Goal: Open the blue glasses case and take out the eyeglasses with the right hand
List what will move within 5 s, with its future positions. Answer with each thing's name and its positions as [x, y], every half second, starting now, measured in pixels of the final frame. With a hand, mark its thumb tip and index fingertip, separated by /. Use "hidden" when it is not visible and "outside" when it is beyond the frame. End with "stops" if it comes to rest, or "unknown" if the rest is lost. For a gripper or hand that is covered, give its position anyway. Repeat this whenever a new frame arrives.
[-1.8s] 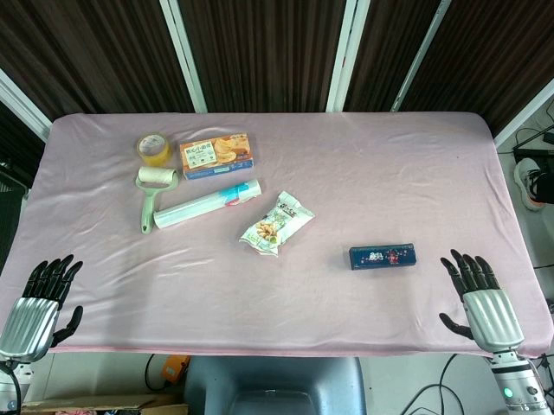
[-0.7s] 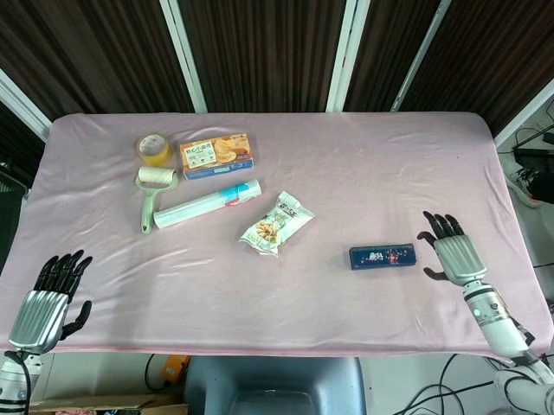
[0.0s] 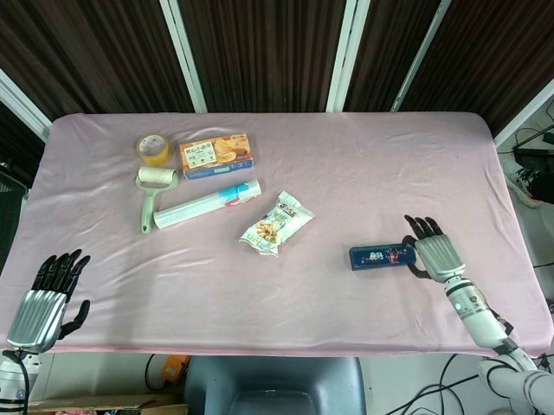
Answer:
blue glasses case: [383, 257] [383, 256] [382, 252] [380, 243] [380, 243] [379, 243] [365, 263] [363, 284] [386, 283] [396, 281] [396, 281]
wire-frame eyeglasses: hidden hidden [381, 255] [381, 255] [381, 255] [381, 255] [375, 267] [375, 278] [385, 272] [389, 268] [389, 268]
right robot hand: [409, 264]/[403, 244] [410, 259]/[403, 244] [408, 241]/[401, 231] [401, 221]/[396, 176] [390, 265]/[374, 231] [373, 282]/[359, 252] [383, 310]/[365, 284] [408, 329]/[388, 303] [423, 297]/[409, 269] [422, 271]/[412, 244] [406, 262]/[398, 243]

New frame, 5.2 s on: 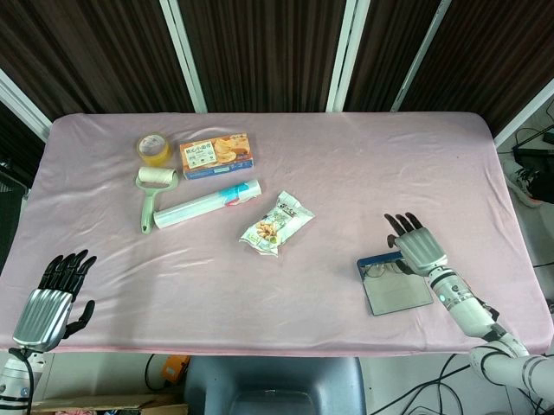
blue glasses case: [396, 281] [396, 281] [394, 281] [378, 262] [366, 248] [378, 239] [393, 236] stops
wire-frame eyeglasses: [389, 268] [389, 268] [387, 268] [370, 251] [356, 259] [354, 278] stops
right robot hand: [397, 261]/[390, 246] [394, 261]/[389, 250] [391, 260]/[387, 250] [377, 244]/[374, 233] [366, 231]/[361, 220] [382, 220]/[378, 209] [392, 231]/[388, 218] [372, 268]/[367, 255] [364, 275]/[360, 265] [358, 276]/[356, 269] [355, 278]/[354, 271]

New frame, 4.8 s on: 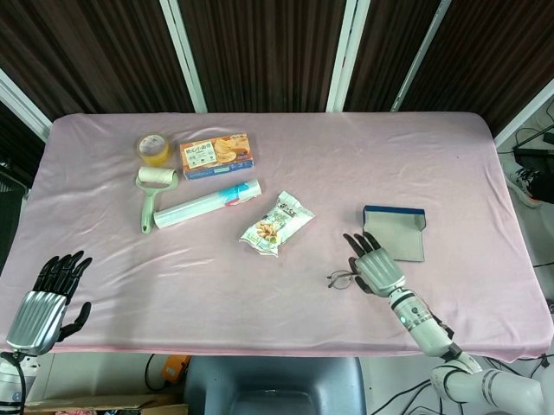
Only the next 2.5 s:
wire-frame eyeglasses: [354, 278] [352, 280] [288, 285] [240, 294] stops
right robot hand: [357, 278]/[355, 271] [353, 278]/[352, 271] [288, 282]/[286, 275] [235, 289]/[226, 271] [260, 281]/[236, 243] [433, 291]/[430, 244]

